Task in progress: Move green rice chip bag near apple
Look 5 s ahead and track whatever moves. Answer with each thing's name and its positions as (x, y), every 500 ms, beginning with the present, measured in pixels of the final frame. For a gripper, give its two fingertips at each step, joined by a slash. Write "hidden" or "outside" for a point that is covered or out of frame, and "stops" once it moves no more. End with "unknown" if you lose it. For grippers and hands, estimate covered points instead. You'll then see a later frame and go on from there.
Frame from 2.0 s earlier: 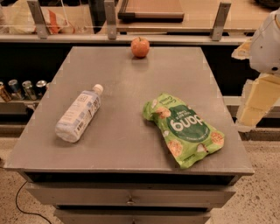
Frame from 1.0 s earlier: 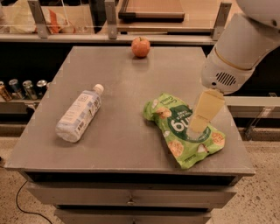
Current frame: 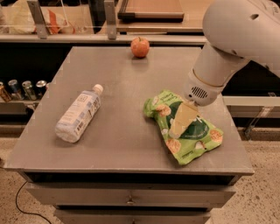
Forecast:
green rice chip bag: (183, 126) (183, 125) (187, 124) (191, 123) stops
robot gripper: (173, 137)/(192, 102) (174, 134)/(189, 108) (185, 119)/(193, 107) (197, 101)/(199, 99) (203, 90)/(205, 88) (199, 91)/(201, 89) (192, 99)/(199, 83) (184, 110)/(197, 75) (176, 123)/(192, 77) (172, 132)/(187, 90) (172, 133)/(184, 107)

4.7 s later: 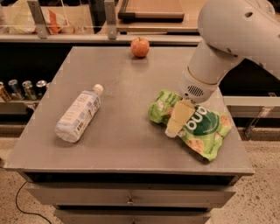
green rice chip bag: (191, 123) (192, 124) (195, 119) (197, 109) (197, 93) (195, 88) (189, 71) (178, 48) (172, 42) (175, 44) (180, 46)
robot gripper: (170, 135)/(186, 95) (173, 133)/(182, 113) (178, 126)/(184, 115) (181, 116)/(186, 107) (182, 101)/(187, 92) (180, 95)/(185, 87) (174, 80)/(178, 71) (164, 57)/(168, 49) (159, 50)/(163, 43) (161, 51)/(165, 44) (166, 53)/(170, 46)

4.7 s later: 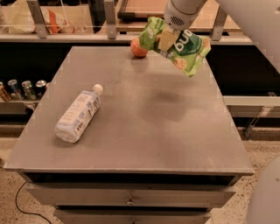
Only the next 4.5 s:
green rice chip bag: (176, 45) (182, 47) (183, 48) (182, 51) (180, 54) (178, 56) (177, 58) (176, 60) stops
robot gripper: (163, 52)/(167, 45) (168, 53)/(172, 47) (170, 55)/(173, 48) (169, 56)/(172, 50) (167, 59)/(170, 52) (166, 60)/(169, 53) (165, 61)/(169, 54) (161, 65)/(168, 50) (159, 67)/(169, 44) (160, 66)/(170, 42)

